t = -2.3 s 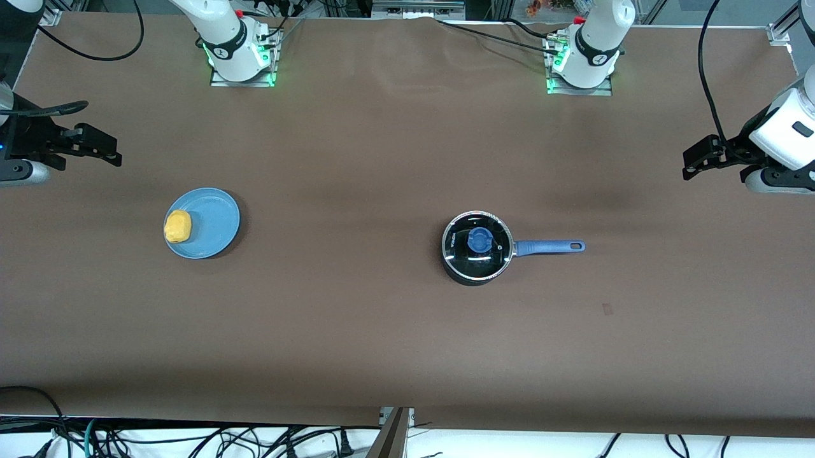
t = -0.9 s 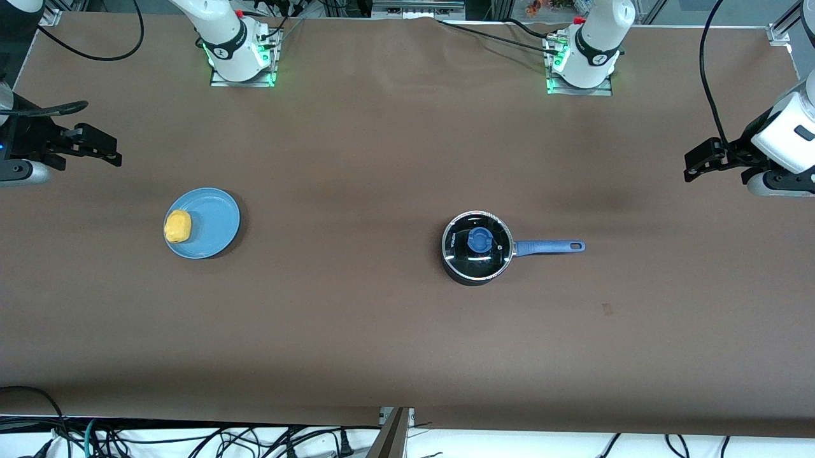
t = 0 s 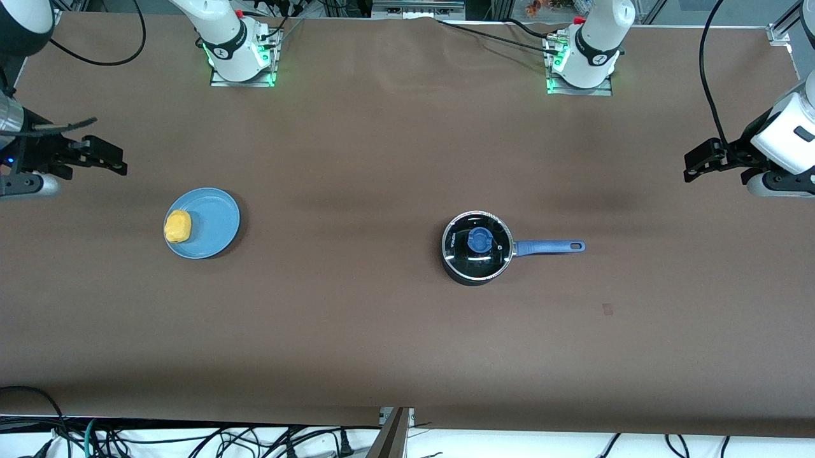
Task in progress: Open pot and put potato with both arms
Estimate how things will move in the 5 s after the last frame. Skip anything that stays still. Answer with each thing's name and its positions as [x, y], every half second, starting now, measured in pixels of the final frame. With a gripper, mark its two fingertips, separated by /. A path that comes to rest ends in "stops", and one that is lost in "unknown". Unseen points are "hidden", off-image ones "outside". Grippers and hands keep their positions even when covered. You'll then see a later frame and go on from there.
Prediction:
yellow potato: [177, 226] [177, 226] [177, 226] [177, 226] [177, 226] [177, 226] [176, 226] [170, 226] [209, 225] [277, 225] [365, 227]
glass lid with blue knob: [478, 246] [478, 246] [478, 246] [478, 246] [478, 246] [478, 246] [478, 246] [479, 246] [514, 246] [568, 245] [634, 245]
robot's left gripper: [687, 177]/[740, 179] [681, 176]/[733, 177] [585, 179]/[628, 179] [478, 198]/[516, 192] [453, 222]/[489, 218] [458, 231]/[494, 229] [461, 235]/[494, 235] [466, 236]/[489, 236] [482, 245]/[500, 246] [522, 241]/[539, 243] [646, 231]/[664, 236]
robot's right gripper: [73, 174]/[123, 170] [79, 197]/[125, 195] [101, 221]/[143, 221] [131, 234]/[168, 235] [150, 231]/[184, 233] [159, 228]/[191, 230] [164, 228]/[188, 229] [160, 229]/[181, 230] [168, 231]/[191, 230] [240, 231]/[263, 233] [362, 224]/[384, 228]

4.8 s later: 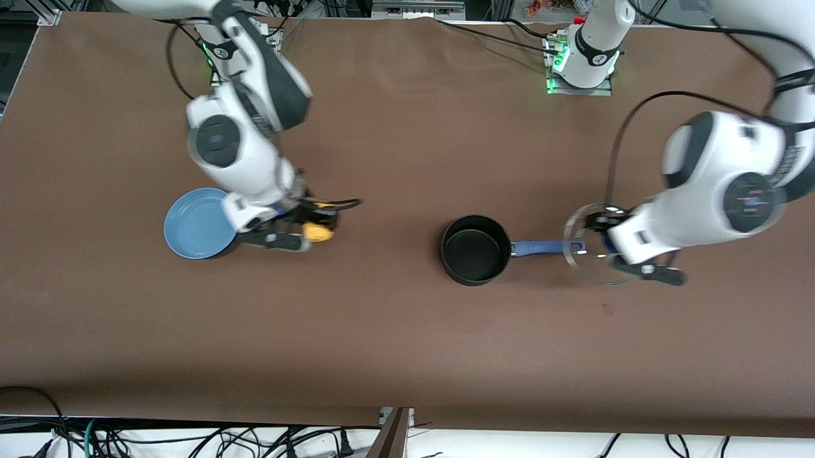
yellow potato: [318, 225] [425, 229] [460, 233] [467, 242] [472, 245] stops
glass lid with blue knob: [601, 244] [667, 247] [643, 247] stops
robot's left gripper: [598, 232]/[616, 237] [668, 236]/[684, 242] [639, 237]/[653, 243] [641, 232]/[673, 245] [724, 211]/[772, 223] [776, 186]/outside [777, 193]/outside [785, 192]/outside [747, 161]/[800, 158] [724, 163]/[775, 159] [693, 169]/[742, 163]
robot's right gripper: [309, 224]/[332, 228] [418, 228]/[439, 232] [455, 229]/[475, 232] [458, 241]/[478, 244] [444, 241]/[476, 245] [374, 246]/[414, 246] [267, 239]/[311, 233] [129, 204]/[180, 197] [77, 152]/[132, 150] [85, 142]/[138, 140] [86, 142]/[139, 140]

